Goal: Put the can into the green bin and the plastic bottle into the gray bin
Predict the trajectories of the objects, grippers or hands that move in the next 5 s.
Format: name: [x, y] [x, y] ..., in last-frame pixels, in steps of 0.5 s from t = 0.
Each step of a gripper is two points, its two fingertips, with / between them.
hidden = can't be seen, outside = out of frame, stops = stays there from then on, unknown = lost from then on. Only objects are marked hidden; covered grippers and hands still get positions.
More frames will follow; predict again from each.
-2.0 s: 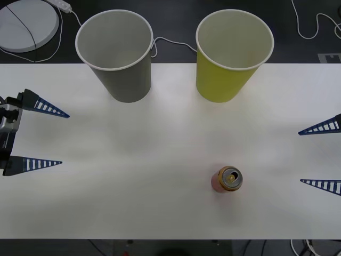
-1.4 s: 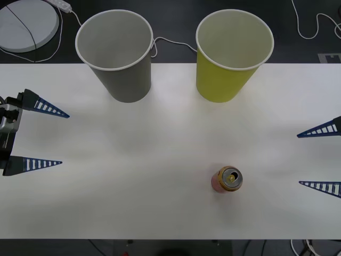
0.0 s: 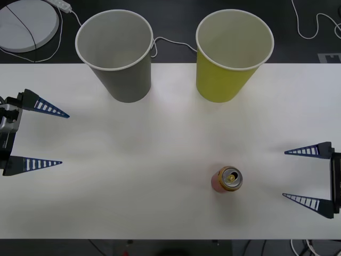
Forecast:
orange and red cola can: [227, 179] [227, 179] [227, 179] [227, 179] [227, 179] [227, 179] [225, 178] [233, 174] [254, 164] [272, 150] [288, 131]
robot's right gripper: [284, 194]/[285, 155] [271, 200]/[274, 162] [252, 201]/[257, 164] [231, 201]/[238, 165] [215, 200]/[223, 166] [212, 194]/[218, 168] [212, 183]/[214, 175] [221, 179]/[223, 171] [243, 172]/[244, 163] [260, 157]/[262, 149] [280, 141]/[283, 135]

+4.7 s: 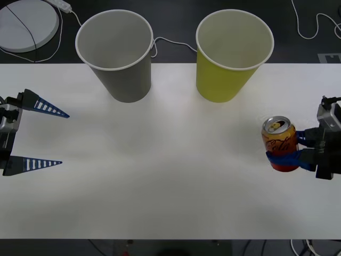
orange and red cola can: [281, 144] [294, 119] [307, 94] [312, 69] [287, 42] [257, 29] [243, 25] [235, 54] hidden [218, 71] [218, 71]
robot's right gripper: [268, 150]/[270, 142] [290, 135]/[293, 129] [303, 110]/[308, 105] [300, 73]/[305, 68] [275, 48]/[280, 43] [243, 39]/[249, 35] [230, 38]/[238, 31] [231, 38]/[254, 16] [257, 27]/[276, 3] [288, 61]/[297, 25] [309, 104]/[309, 60]

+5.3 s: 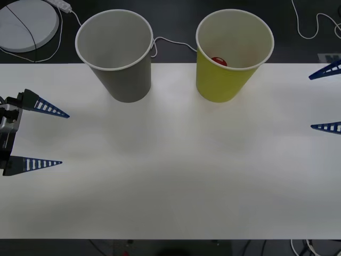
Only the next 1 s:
robot's right gripper: [314, 126]/[311, 81] [314, 148]/[312, 103] [312, 165]/[310, 120]

